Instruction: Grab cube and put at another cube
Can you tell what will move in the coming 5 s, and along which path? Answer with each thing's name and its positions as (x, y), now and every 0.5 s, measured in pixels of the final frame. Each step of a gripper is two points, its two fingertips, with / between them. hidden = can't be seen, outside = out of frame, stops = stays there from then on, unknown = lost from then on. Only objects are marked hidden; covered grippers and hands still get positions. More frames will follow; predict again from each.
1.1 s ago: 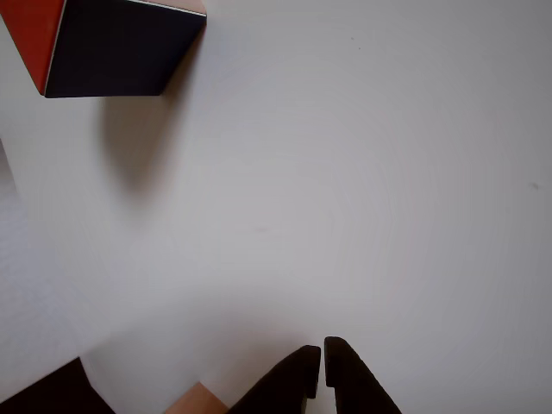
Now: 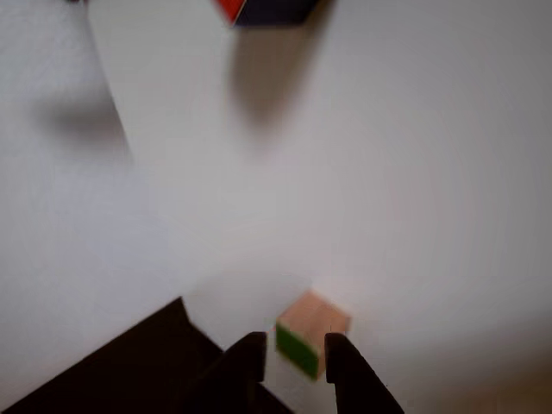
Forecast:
wooden cube with green face: (312, 335) (275, 281) (208, 271) (203, 292) (210, 303) (221, 312) (231, 321) stops
black robot gripper: (260, 333)/(333, 334) (115, 341)/(334, 333) (22, 367)/(334, 333) (4, 372)/(334, 334) (38, 366)/(335, 334) (85, 357)/(336, 334) (132, 348)/(337, 335) stops

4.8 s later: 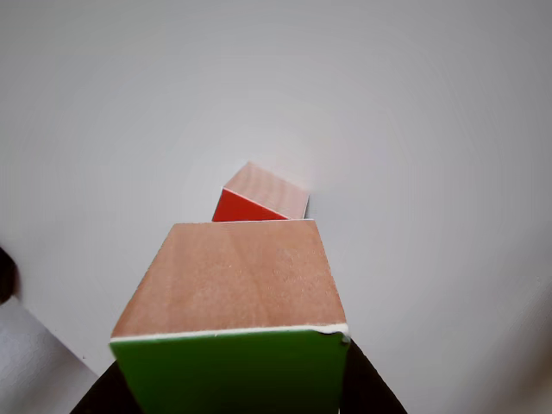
wooden cube with green face: (231, 317) (231, 318) (231, 318) (231, 319) (231, 317) (247, 286) (327, 166) (352, 82) (268, 62) (80, 72) (4, 76)
black robot gripper: (132, 347)/(338, 333) (131, 347)/(336, 333) (131, 347)/(336, 333) (131, 347)/(336, 333) (131, 345)/(336, 333) (125, 338)/(336, 331) (107, 342)/(335, 332) (168, 345)/(333, 335) (312, 347)/(331, 338) stops

